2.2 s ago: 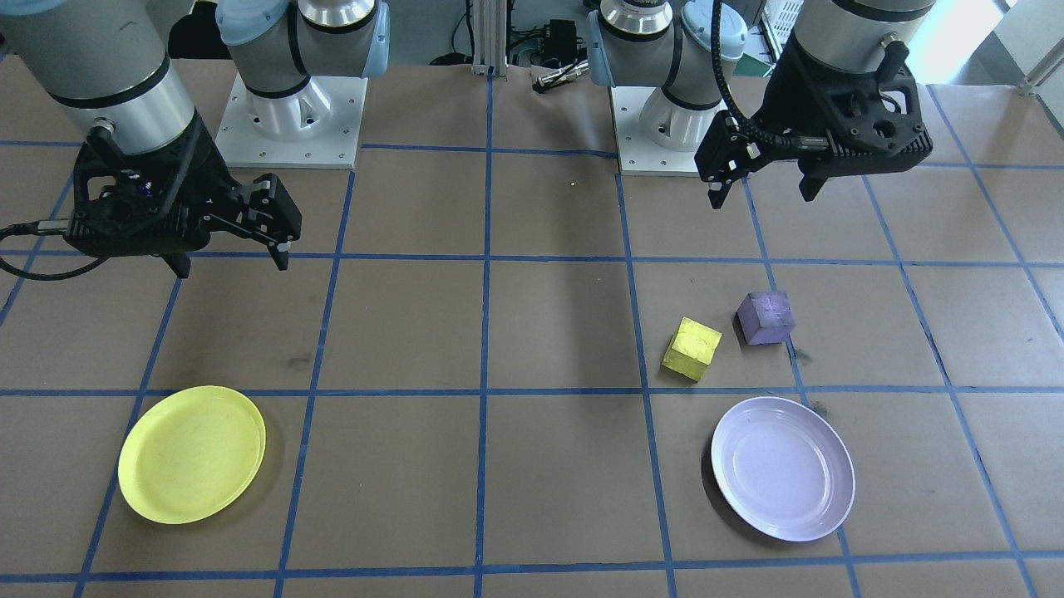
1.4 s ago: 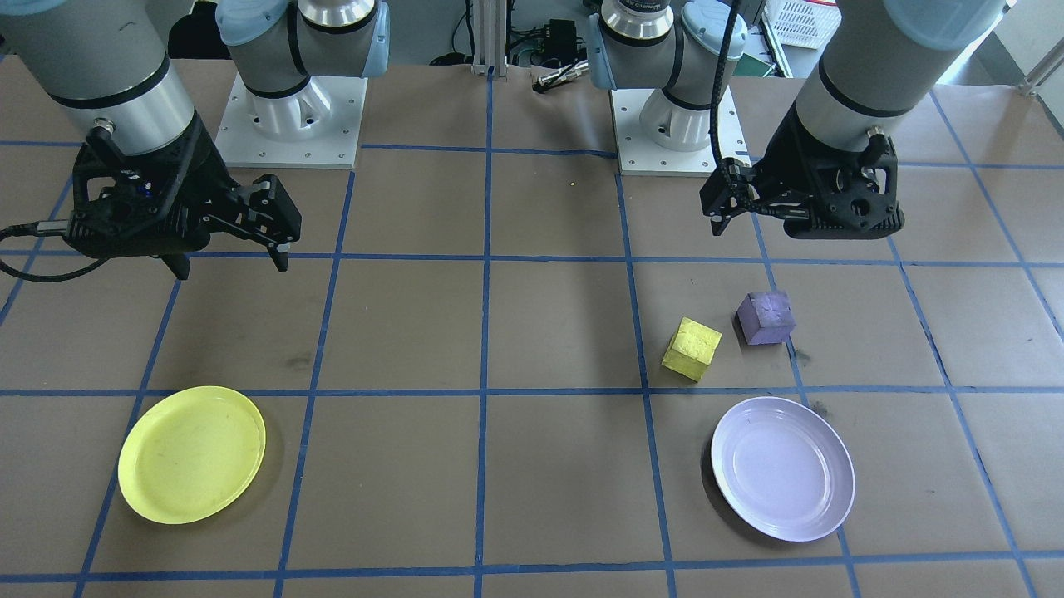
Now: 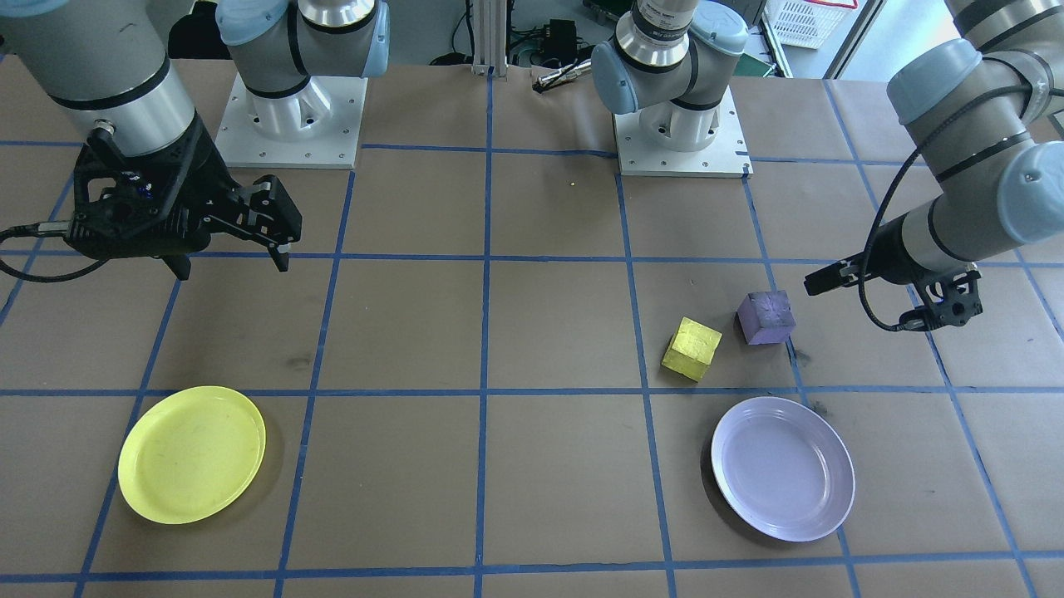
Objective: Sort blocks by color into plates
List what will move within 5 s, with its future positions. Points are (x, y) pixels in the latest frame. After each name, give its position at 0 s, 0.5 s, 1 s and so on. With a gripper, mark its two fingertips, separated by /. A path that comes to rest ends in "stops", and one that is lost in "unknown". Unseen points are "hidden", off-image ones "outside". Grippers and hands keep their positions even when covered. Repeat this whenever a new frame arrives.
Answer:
purple block: (766, 317) (766, 317) (766, 317) (766, 317) (766, 317) (765, 317) (764, 316) (784, 343) (804, 369) (811, 399) (807, 433)
robot's left gripper: (865, 270)/(810, 289) (849, 303)/(795, 320) (825, 296)/(771, 310) (813, 295)/(759, 304) (802, 302)/(750, 311) (773, 316)/(755, 319) (767, 317)/(759, 318) (776, 305)/(765, 307) (812, 346)/(799, 348) (830, 412)/(813, 415) (825, 433)/(788, 439)

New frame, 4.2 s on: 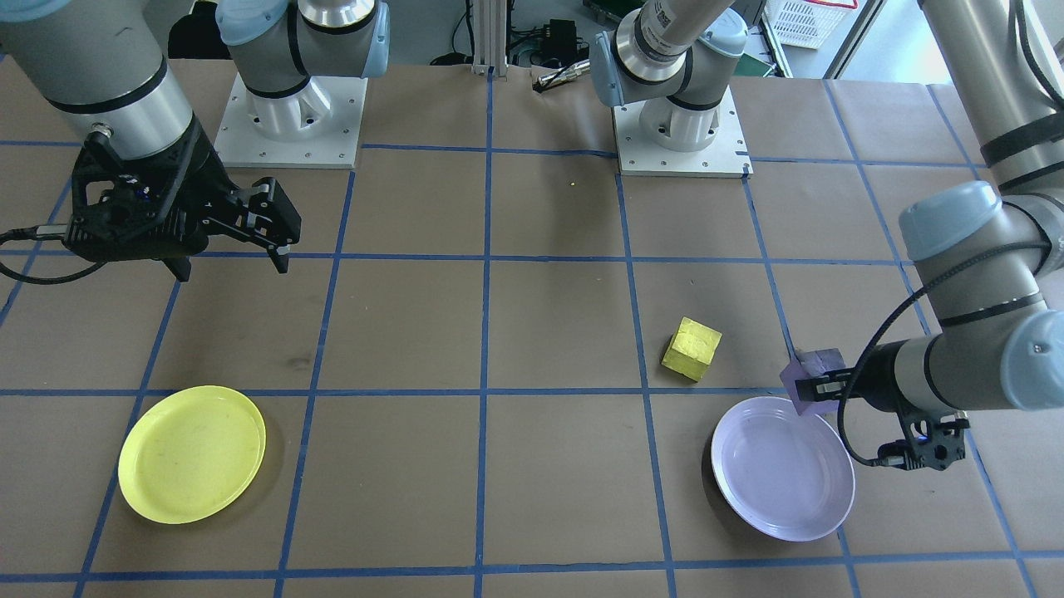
purple block: (813, 380) (809, 415) (805, 449) (795, 473) (790, 483) stops
robot's left gripper: (823, 381)/(807, 384) (830, 426)/(806, 430) (842, 447)/(782, 452) (843, 468)/(781, 466) (819, 467)/(754, 460) (769, 449)/(701, 430) (721, 370)/(664, 344) (725, 358)/(668, 335) (721, 359)/(665, 338) (717, 358)/(665, 339) (700, 354)/(678, 346)

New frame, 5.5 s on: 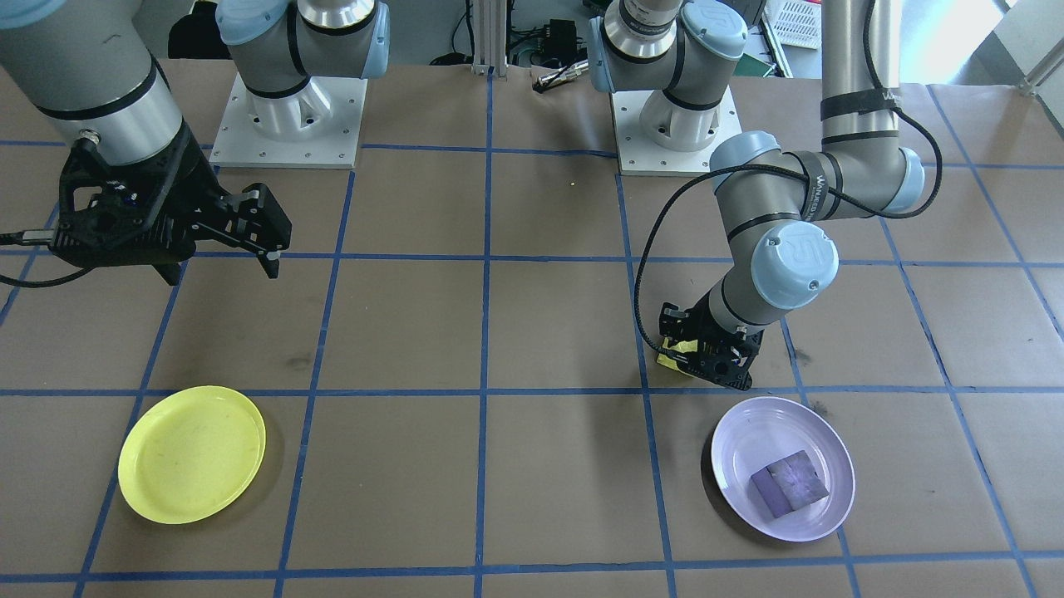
yellow block: (687, 347) (625, 335) (544, 321) (465, 307) (439, 307) (424, 315) (419, 329) stops
robot's left gripper: (697, 351)/(676, 344) (634, 337)/(612, 332) (528, 320)/(504, 319) (475, 301)/(450, 302) (451, 301)/(410, 297) (456, 314)/(397, 303) (483, 339)/(422, 327) (547, 371)/(483, 358) (620, 391)/(554, 383) (678, 367)/(603, 358) (699, 280)/(615, 272)
robot's right gripper: (272, 272)/(181, 278) (272, 272)/(180, 278) (270, 272)/(179, 278) (257, 276)/(166, 280) (255, 276)/(164, 280) (254, 276)/(164, 280) (258, 276)/(170, 280) (283, 264)/(197, 272) (351, 256)/(272, 273) (403, 278)/(334, 298) (426, 302)/(362, 319)

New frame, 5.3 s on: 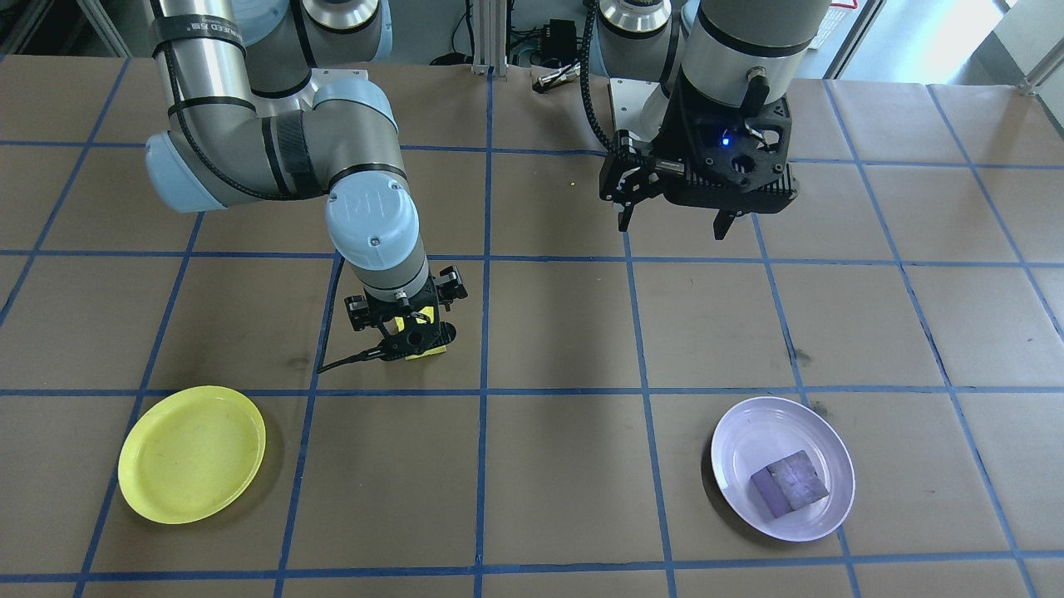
yellow block: (419, 329) (419, 329) (419, 329) (419, 329) (419, 329) (412, 335) (339, 367) (248, 405) (180, 438) (169, 458) (161, 472)
robot's right gripper: (444, 306)/(383, 324) (448, 313)/(388, 331) (450, 325)/(391, 342) (445, 325)/(391, 341) (421, 340)/(421, 340) (421, 346)/(421, 346) (365, 378)/(365, 378) (225, 416)/(225, 416) (190, 435)/(158, 442) (209, 436)/(129, 454) (195, 427)/(110, 445)

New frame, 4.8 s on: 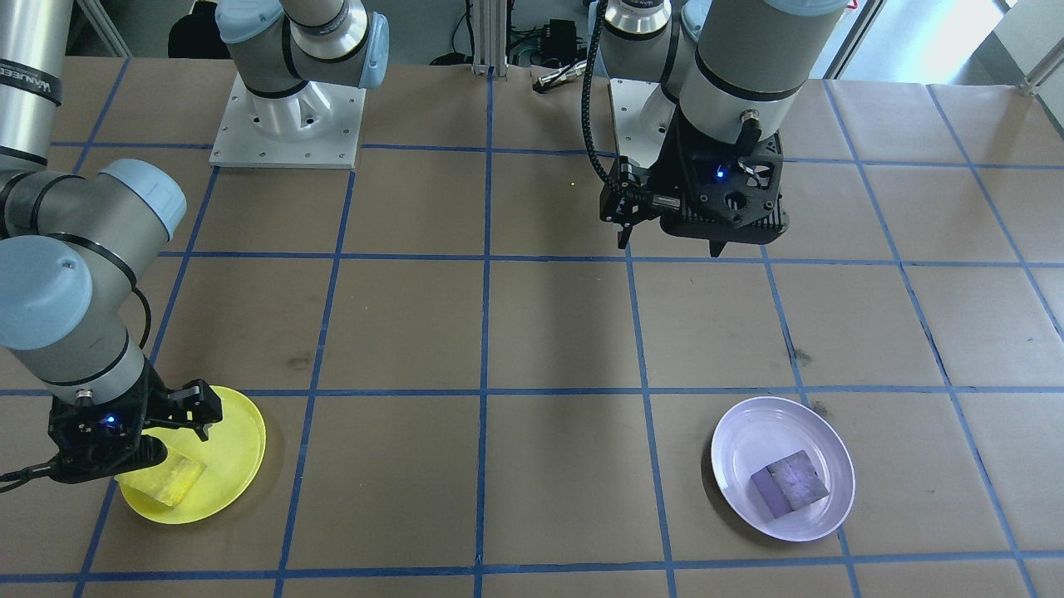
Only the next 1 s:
robot's right gripper: (202, 435)/(120, 453) (192, 368)/(102, 381) (240, 271)/(152, 271)

